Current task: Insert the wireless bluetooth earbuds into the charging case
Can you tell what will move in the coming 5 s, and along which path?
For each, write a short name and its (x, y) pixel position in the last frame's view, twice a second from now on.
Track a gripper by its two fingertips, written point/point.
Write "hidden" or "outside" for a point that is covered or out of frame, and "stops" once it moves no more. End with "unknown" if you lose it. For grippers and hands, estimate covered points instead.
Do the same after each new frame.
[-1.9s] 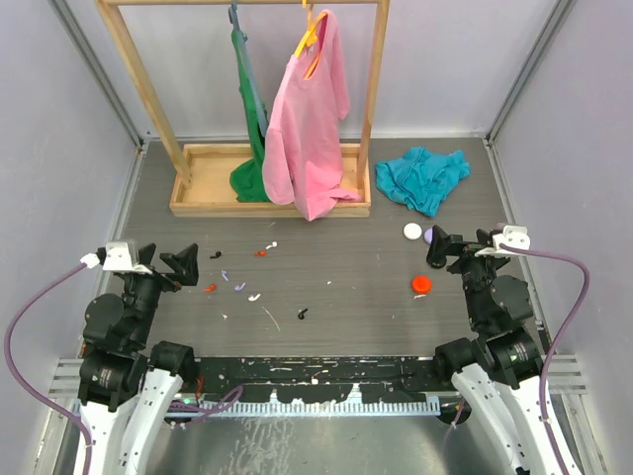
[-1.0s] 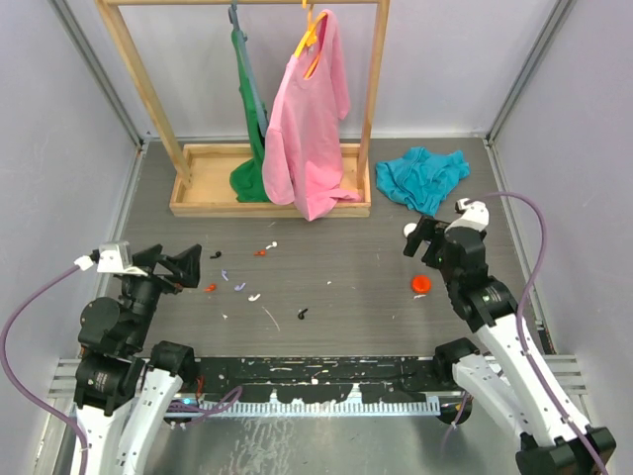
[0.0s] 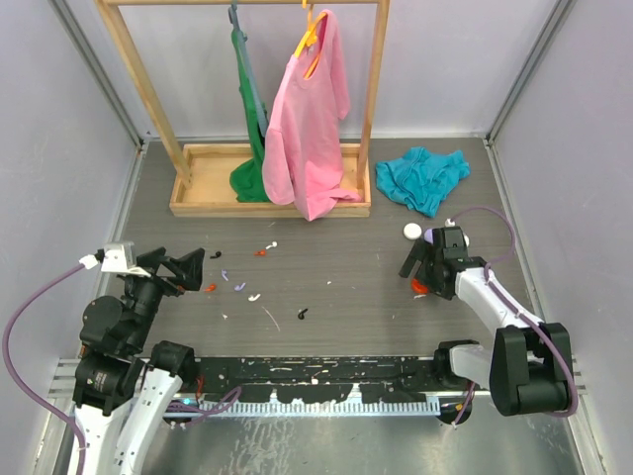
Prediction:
orange charging case: (420, 285) (405, 279) (404, 278) (399, 278) (395, 278) (386, 280) (383, 280) (377, 281) hidden hidden (296, 265)
robot's left gripper: (166, 247)/(202, 247) (166, 247)/(202, 247) (168, 247)/(204, 247) (174, 247)/(210, 249) (180, 247)/(214, 250) (184, 247)/(218, 251) (188, 247)/(221, 252) (212, 247)/(240, 250) (237, 256)/(257, 252) (256, 259)/(269, 254) (274, 262)/(285, 261)
robot's right gripper: (403, 276)/(432, 291) (385, 272)/(414, 283) (389, 275)/(418, 280) (381, 282)/(407, 283) (382, 280)/(405, 280) (371, 286)/(394, 285) (371, 279)/(395, 276) (371, 285)/(390, 281) (339, 271)/(356, 264) (301, 269)/(314, 254) (288, 276)/(298, 257)

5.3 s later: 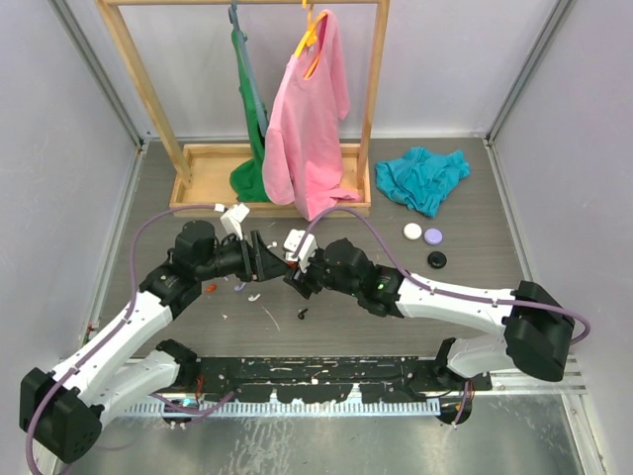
orange charging case: (293, 266) (292, 266) (289, 265) (285, 267) (290, 273) (297, 280) (297, 279) (299, 280) (305, 276) stops
robot's left gripper: (279, 267)/(291, 267) (285, 269)/(292, 270) (285, 268)/(288, 269) (277, 264)/(280, 267) (285, 271)/(287, 276) (292, 278)/(293, 284) (291, 276)/(292, 282) (292, 277)/(293, 283) (284, 261)/(295, 288) (286, 250)/(302, 275) (284, 245)/(303, 265)
robot's right gripper: (286, 279)/(296, 260) (284, 278)/(294, 259) (280, 280)/(295, 252) (295, 286)/(306, 252) (297, 299)/(300, 265) (293, 296)/(292, 276) (294, 297)/(293, 278) (295, 291)/(295, 281) (302, 285)/(302, 276) stops

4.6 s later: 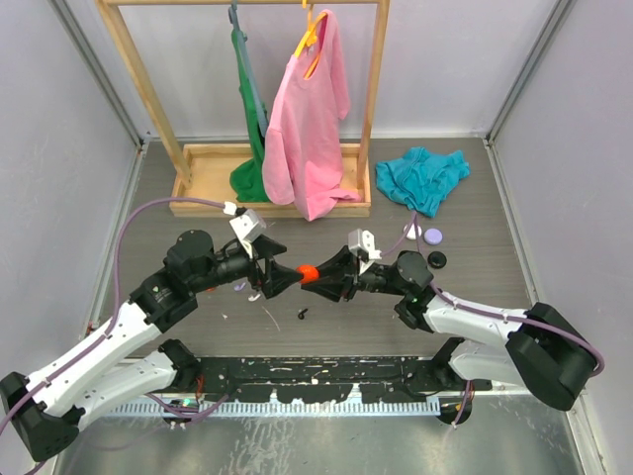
orange charging case: (308, 274) (307, 274) (308, 268) (317, 260) stops
robot's left gripper: (286, 248)/(302, 272) (282, 243)/(303, 262) (269, 238)/(295, 251) (230, 246)/(262, 246) (219, 261)/(249, 257) (248, 244)/(271, 244) (255, 254)/(275, 254) (256, 257)/(270, 256) (257, 248)/(268, 248) (258, 252)/(265, 252) (258, 254)/(263, 254)
robot's right gripper: (301, 285)/(302, 275) (302, 286)/(303, 277) (304, 281)/(306, 272) (312, 272)/(316, 265) stops

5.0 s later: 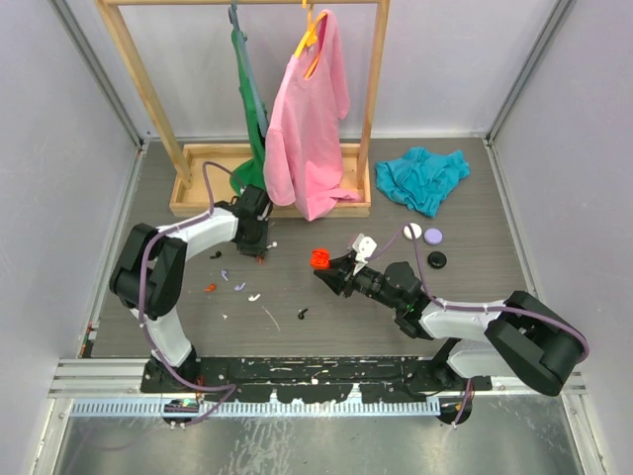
robot's left gripper: (257, 256)/(262, 256) (262, 254)/(267, 254) (274, 249)/(280, 250) (289, 239)/(293, 241) (298, 244)/(302, 247) (305, 245)/(309, 247) (306, 243)/(310, 246) (307, 245)/(315, 250) (291, 244)/(311, 253) (255, 252)/(283, 256) (207, 278)/(235, 268)
robot's right gripper: (315, 271)/(320, 264) (315, 270)/(320, 263) (312, 271)/(316, 264) (307, 267)/(311, 259) (306, 264)/(310, 256) (306, 262)/(310, 253) (307, 262)/(311, 254) (309, 262)/(313, 253) (311, 261)/(315, 253) (315, 268)/(319, 260) (315, 268)/(319, 260)

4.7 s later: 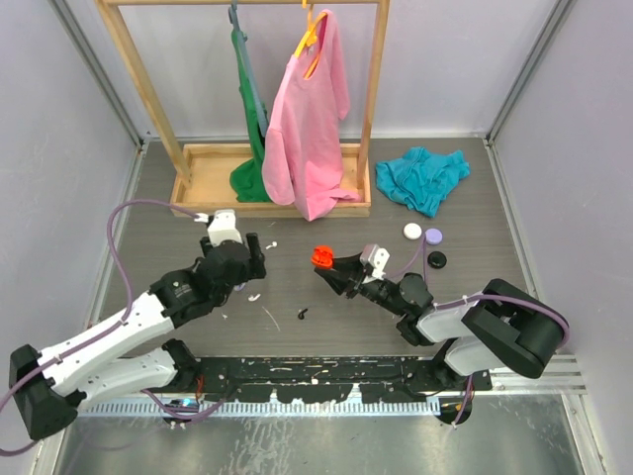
robot's left gripper: (234, 257)/(262, 255) (200, 284)/(226, 272) (201, 286)/(225, 271) (202, 290)/(227, 276) (204, 286)/(228, 273) (206, 283)/(231, 271) (212, 295)/(235, 283) (209, 288)/(225, 280) (210, 290)/(221, 285) (211, 289)/(219, 287) (215, 285)/(220, 283)

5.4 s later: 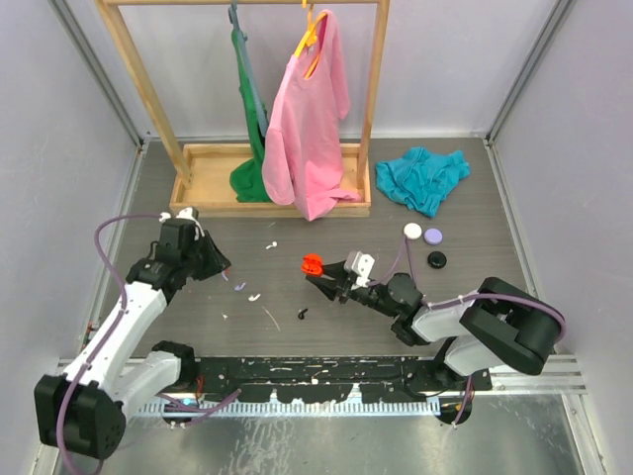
orange charging case: (312, 264) (305, 256) (297, 249) (294, 246) (294, 245) (294, 244) (294, 244) (294, 246) (295, 247) (296, 246) (297, 243)
orange earbud: (226, 271) (245, 255) hidden hidden hidden hidden hidden hidden hidden hidden hidden
robot's left gripper: (224, 265)/(228, 263) (245, 246)/(248, 245) (260, 235)/(263, 235) (283, 237)/(286, 237) (289, 239)/(291, 240) (291, 241)/(293, 242) (289, 241)/(292, 242) (289, 243)/(292, 244) (289, 246)/(291, 247) (288, 248)/(291, 249) (287, 251)/(295, 251)
robot's right gripper: (307, 275)/(311, 267) (300, 267)/(304, 259) (291, 260)/(296, 251) (287, 257)/(292, 248) (286, 256)/(291, 247) (286, 255)/(291, 246) (287, 255)/(291, 246) stops

